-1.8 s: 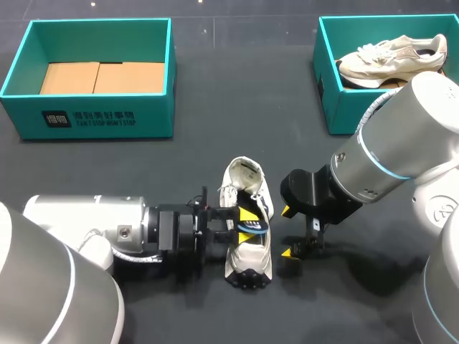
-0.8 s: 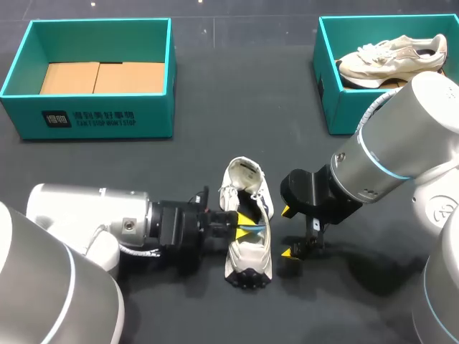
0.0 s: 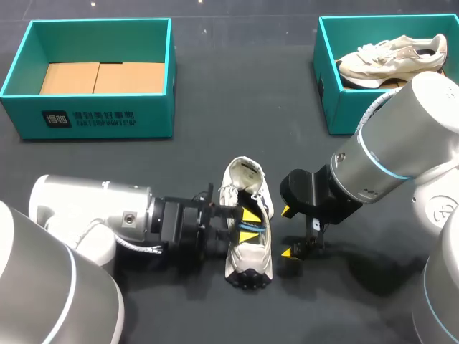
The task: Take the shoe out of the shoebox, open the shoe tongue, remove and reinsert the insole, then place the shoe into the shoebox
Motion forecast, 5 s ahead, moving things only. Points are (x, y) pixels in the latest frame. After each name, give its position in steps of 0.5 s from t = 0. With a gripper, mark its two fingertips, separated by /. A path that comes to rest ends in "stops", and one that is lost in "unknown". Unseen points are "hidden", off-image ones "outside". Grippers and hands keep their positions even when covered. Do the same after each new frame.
robot's left gripper: (259, 222)/(258, 232) (256, 229)/(256, 232) (260, 230)/(260, 233) (259, 225)/(257, 234) (256, 224)/(253, 235) (245, 226)/(240, 239) (227, 227)/(220, 242) (202, 221)/(192, 235) (184, 201)/(172, 213) (175, 184)/(164, 191) (162, 181)/(162, 181)
robot's right gripper: (286, 256)/(285, 220) (286, 256)/(285, 220) (286, 256)/(285, 220) (286, 256)/(285, 220) (286, 256)/(285, 220) (286, 256)/(285, 220) (286, 256)/(285, 220) (298, 254)/(298, 219) (332, 250)/(331, 214) (341, 247)/(339, 211) (341, 247)/(339, 211)

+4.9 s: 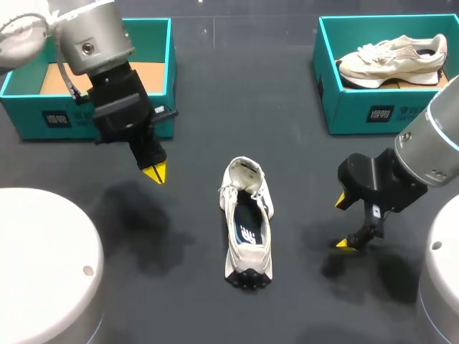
robot's left gripper: (162, 181)/(162, 181) (177, 181)/(177, 181) (201, 196)/(201, 196) (208, 204)/(208, 204) (233, 221)/(233, 221) (235, 231)/(235, 231) (238, 239)/(238, 239) (237, 248)/(237, 248) (247, 252)/(247, 252) (235, 245)/(235, 245) (241, 250)/(241, 250)
robot's right gripper: (341, 247)/(339, 211) (341, 247)/(339, 211) (358, 246)/(358, 209) (369, 247)/(368, 210) stops

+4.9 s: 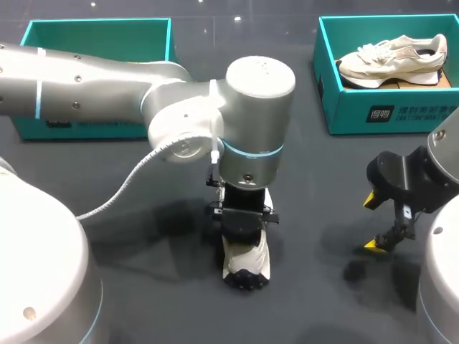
robot's left gripper: (237, 249)/(237, 249) (250, 246)/(250, 246) (243, 248)/(243, 248) (248, 243)/(248, 243) (249, 234)/(249, 234) (245, 224)/(245, 224) (255, 222)/(245, 222) (267, 223)/(230, 225) (269, 212)/(228, 214) (269, 201)/(228, 203) (263, 184)/(222, 185)

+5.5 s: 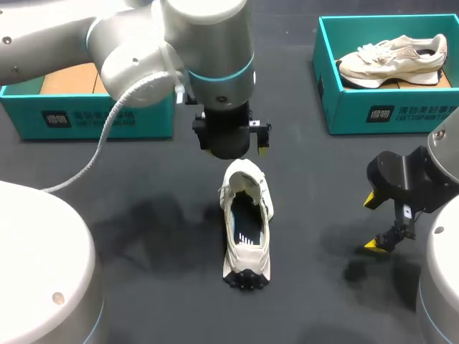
robot's left gripper: (257, 149)/(216, 151) (260, 135)/(219, 137) (251, 128)/(233, 129) (255, 146)/(242, 146) (257, 167)/(245, 167) (255, 182)/(243, 183) (253, 193)/(242, 195) (252, 210)/(244, 210) (249, 214)/(240, 215) (258, 216)/(247, 217) (254, 200)/(226, 208)

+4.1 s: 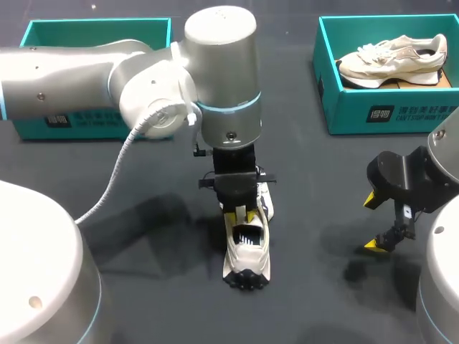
robot's left gripper: (247, 219)/(237, 219) (258, 211)/(247, 213) (260, 196)/(226, 208) (256, 194)/(212, 210) (244, 188)/(210, 219) (241, 192)/(227, 231) (241, 203)/(233, 242) (248, 229)/(246, 269) (248, 238)/(248, 277) (251, 250)/(252, 286) (253, 263)/(255, 281)

